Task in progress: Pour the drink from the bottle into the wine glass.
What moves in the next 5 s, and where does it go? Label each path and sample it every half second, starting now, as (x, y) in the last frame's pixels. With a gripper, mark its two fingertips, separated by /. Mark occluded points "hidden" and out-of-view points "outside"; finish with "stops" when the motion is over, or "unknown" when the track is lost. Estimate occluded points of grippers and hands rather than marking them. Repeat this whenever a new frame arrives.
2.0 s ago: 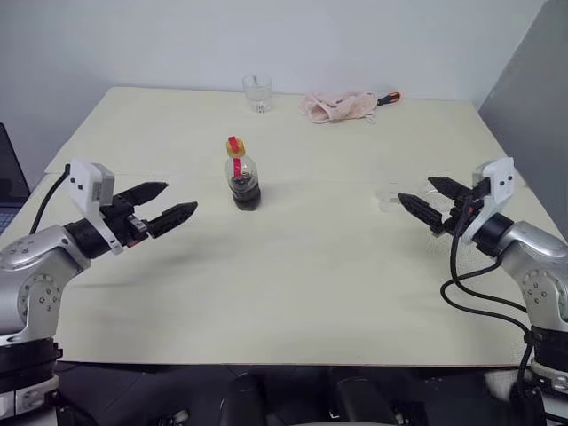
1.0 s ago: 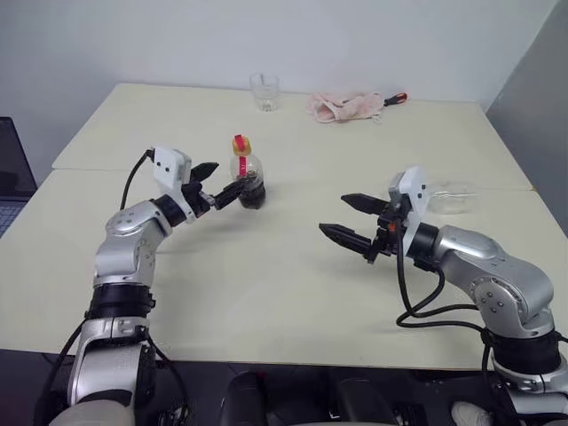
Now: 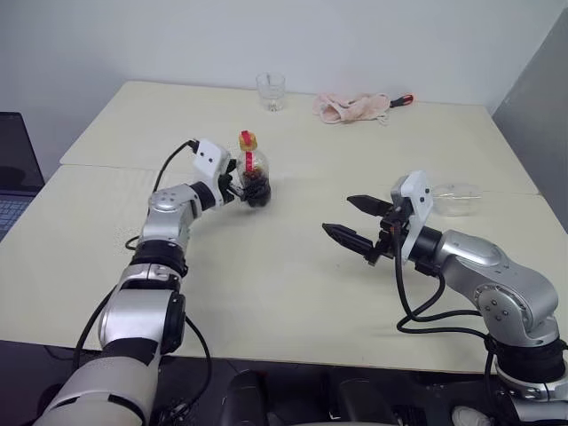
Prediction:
plastic bottle of dark drink: (254, 174) (255, 175) (261, 174) (263, 175) (304, 203) (342, 217) (339, 220) (332, 221) (337, 225) stops
yellow bottle cap with red tape: (248, 140) (252, 143) (256, 142) (257, 141) (308, 170) (351, 185) (348, 186) (340, 185) (346, 189) stops
left gripper: (246, 161)/(269, 181) (255, 161)/(279, 177) (264, 163)/(283, 174) (264, 164)/(280, 173) (315, 195)/(324, 206) (349, 217)/(353, 231) (351, 215)/(355, 227) (351, 216)/(354, 230) (356, 221)/(358, 236) stops
right gripper: (322, 225)/(346, 198) (324, 227)/(348, 200) (327, 230)/(352, 201) (327, 227)/(353, 200) (338, 189)/(375, 174) (325, 195)/(362, 185) (335, 190)/(373, 179) (343, 200)/(380, 179) (330, 190)/(367, 174) (329, 186)/(357, 177) (336, 192)/(347, 177)

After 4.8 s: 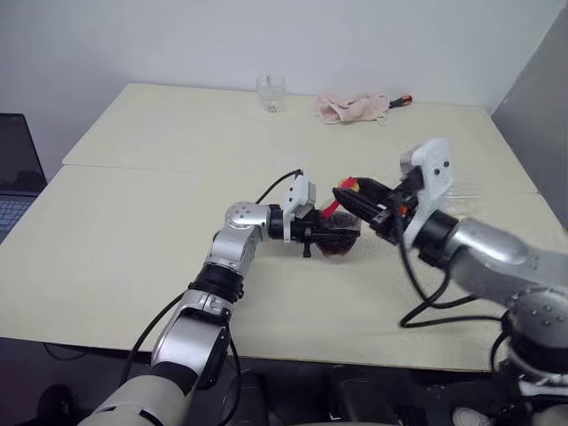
plastic bottle of dark drink: (340, 225) (343, 224) (346, 228) (344, 225) (345, 219) (346, 217) (347, 216) (343, 215) (339, 216) (342, 217) (347, 215)
left gripper: (357, 219)/(360, 233) (360, 220)/(364, 234) (363, 224)/(367, 239) (362, 219)/(366, 233) (361, 214)/(366, 228) (362, 213)/(366, 227) (363, 210)/(368, 224) (359, 209)/(364, 222) (356, 211)/(361, 225) (359, 211)/(363, 225) (363, 209)/(368, 223)
right gripper: (333, 189)/(347, 179) (340, 196)/(346, 173) (363, 183)/(373, 140) (343, 171)/(383, 147) (336, 183)/(386, 163) (335, 184)/(382, 173) (338, 176)/(366, 170) (338, 178)/(347, 166) (346, 186)/(348, 171) (356, 182)/(369, 164) (362, 172)/(394, 146)

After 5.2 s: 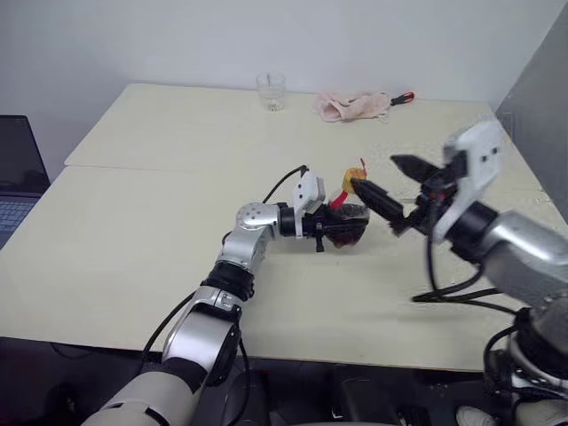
plastic bottle of dark drink: (348, 215) (351, 216) (351, 216) (349, 215) (342, 208) stops
yellow bottle cap with red tape: (355, 180) (360, 180) (360, 180) (357, 180) (350, 174) stops
right gripper: (351, 180)/(390, 157) (336, 178)/(376, 165) (328, 165)/(368, 156) (350, 184)/(388, 172) (350, 182)/(389, 172) (327, 173)/(365, 163) (320, 173)/(356, 162) (327, 196)/(360, 180) (332, 207)/(362, 187) (322, 175)/(359, 161) (326, 163)/(355, 153)

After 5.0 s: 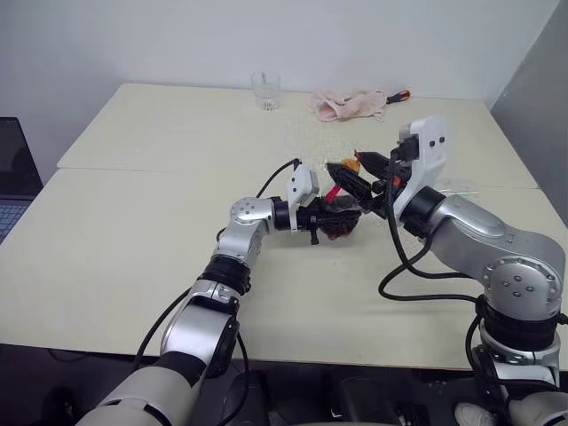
plastic bottle of dark drink: (341, 205) (340, 206) (340, 206) (344, 207) (345, 208) (329, 200) (271, 183) (189, 175) (178, 177) stops
yellow bottle cap with red tape: (349, 170) (386, 183) (431, 200) (465, 239) (451, 263) (451, 264) (451, 264) hidden hidden (455, 268) (454, 267)
left gripper: (357, 200)/(361, 213) (356, 200)/(361, 213) (356, 201)/(361, 214) (360, 202)/(364, 215) (361, 203)/(365, 217) (342, 193)/(348, 206) (276, 175)/(289, 184) (184, 166)/(205, 170) (173, 170)/(197, 172) (167, 180)/(203, 182) (169, 204)/(201, 202)
right gripper: (326, 163)/(355, 153) (370, 174)/(386, 169) (420, 189)/(431, 188) (459, 228)/(468, 229) (431, 231)/(451, 223) (381, 192)/(414, 165) (329, 181)/(358, 148) (278, 189)/(306, 161) (275, 191)/(304, 162) (284, 188)/(312, 159) (318, 185)/(345, 159)

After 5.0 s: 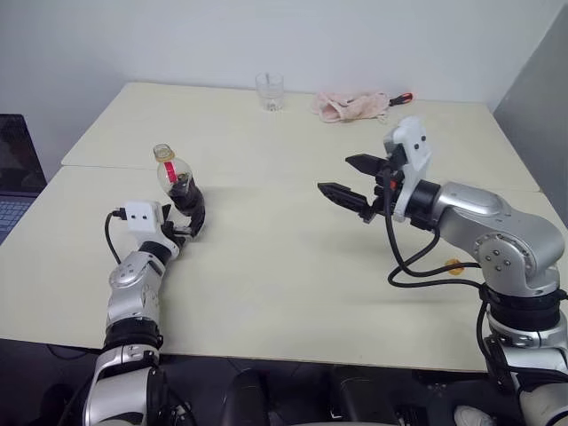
clear wine glass: hidden (440, 199) (438, 198) (432, 196) (430, 193) (386, 166) (307, 157) (283, 184) (281, 190) stops
left gripper: (169, 204)/(201, 202) (201, 237)/(233, 249) (259, 235)/(282, 259) (294, 228)/(312, 260) (304, 228)/(319, 262) (287, 228)/(305, 258) (263, 228)/(283, 256) (254, 224)/(278, 251) (242, 221)/(268, 244) (172, 235)/(207, 244) (143, 204)/(181, 215)
right gripper: (318, 185)/(345, 159) (366, 193)/(390, 191) (385, 198)/(396, 188) (401, 207)/(402, 180) (403, 201)/(403, 177) (360, 180)/(362, 170) (290, 176)/(300, 173) (273, 202)/(290, 195) (272, 217)/(297, 196) (331, 225)/(344, 193) (304, 160)/(318, 117)

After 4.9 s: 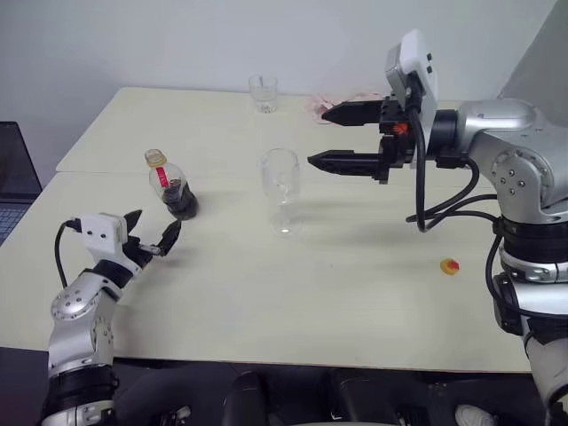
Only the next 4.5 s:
plastic bottle of dark drink: (173, 185) (174, 185) (176, 183) (181, 182) (194, 172) (242, 117) (243, 118) (246, 121) (248, 123) (250, 127)
left gripper: (142, 209)/(180, 220) (146, 185)/(186, 196) (164, 181)/(202, 189) (175, 178)/(203, 184) (191, 167)/(213, 172) (233, 112)/(254, 127) (224, 104)/(243, 128) (227, 104)/(244, 124) (231, 104)/(246, 120) (233, 106)/(247, 118)
right gripper: (307, 160)/(321, 116) (293, 163)/(305, 119) (290, 165)/(303, 120) (298, 174)/(313, 129) (346, 185)/(370, 150) (353, 217)/(387, 185) (345, 225)/(381, 193) (343, 227)/(378, 195) stops

